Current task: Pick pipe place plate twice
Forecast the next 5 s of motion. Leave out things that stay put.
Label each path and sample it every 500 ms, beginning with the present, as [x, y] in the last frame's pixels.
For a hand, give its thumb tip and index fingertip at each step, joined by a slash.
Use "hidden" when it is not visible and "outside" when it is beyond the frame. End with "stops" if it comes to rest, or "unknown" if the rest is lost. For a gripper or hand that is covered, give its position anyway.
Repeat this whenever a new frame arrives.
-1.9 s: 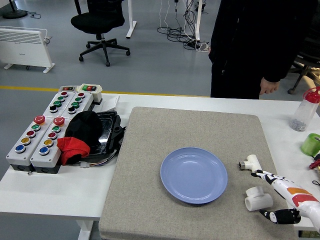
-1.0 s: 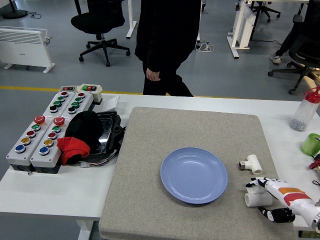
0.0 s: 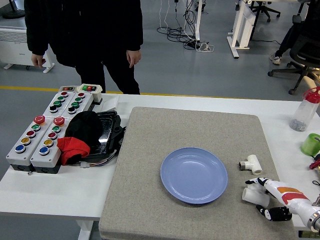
white plastic tee pipe fitting: [256, 194] [248, 187] [220, 168] [178, 168] [178, 175] [181, 175] stops
white tee fitting with metal end: [251, 164] [251, 164] [251, 164] [251, 164] [251, 164] [251, 164] [251, 164] [251, 164] [250, 164] [250, 163] [249, 157]
clear bottle with red cap: [306, 109] [306, 109] [306, 109] [306, 109] [306, 109] [306, 109] [306, 109] [309, 102] [312, 97] stops
robot hand: [257, 206]/[245, 182] [248, 198]/[238, 177] [219, 180]/[210, 157] [179, 179]/[168, 159] [177, 181]/[166, 149] [204, 165]/[202, 130] [233, 162]/[235, 129] [242, 170]/[243, 142] [245, 170]/[244, 148] [247, 169]/[244, 153] [246, 162]/[244, 148]
human hand on the left: [44, 62]/[41, 67] [100, 70]/[97, 72] [142, 74]/[139, 78] [229, 91]/[223, 94] [219, 94]/[215, 97] [246, 81]/[240, 84] [282, 70]/[278, 73] outside outside [293, 67]/[290, 70] [294, 67]/[292, 70]
human hand on the right: [129, 63]/[130, 67] [146, 55]/[148, 58] outside outside [295, 79]/[294, 83] outside [299, 97]/[296, 100] [306, 88]/[302, 91] [308, 83]/[304, 84] [309, 79]/[303, 77] [309, 78]/[304, 78]

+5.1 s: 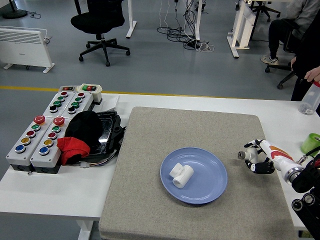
white tee fitting with metal end: [249, 155] [232, 150] [210, 165] [202, 176] [203, 179] stops
robot hand: [246, 160]/[244, 146] [229, 156]/[226, 142] [208, 171]/[202, 157] [201, 181]/[193, 162] [204, 171]/[201, 144] [224, 148]/[230, 125] [265, 134]/[269, 121] [288, 144]/[282, 131] [290, 146]/[285, 133] [295, 148]/[289, 134] [302, 146]/[296, 133]
human hand on the left: [294, 67]/[293, 71] [294, 62]/[292, 64] [292, 61]/[291, 64] [292, 61]/[290, 64] [292, 61]/[290, 64] [292, 61]/[290, 64] [292, 61]/[290, 64] [292, 61]/[289, 64] [291, 62]/[289, 64] [288, 68]/[286, 72] [266, 70]/[262, 74]

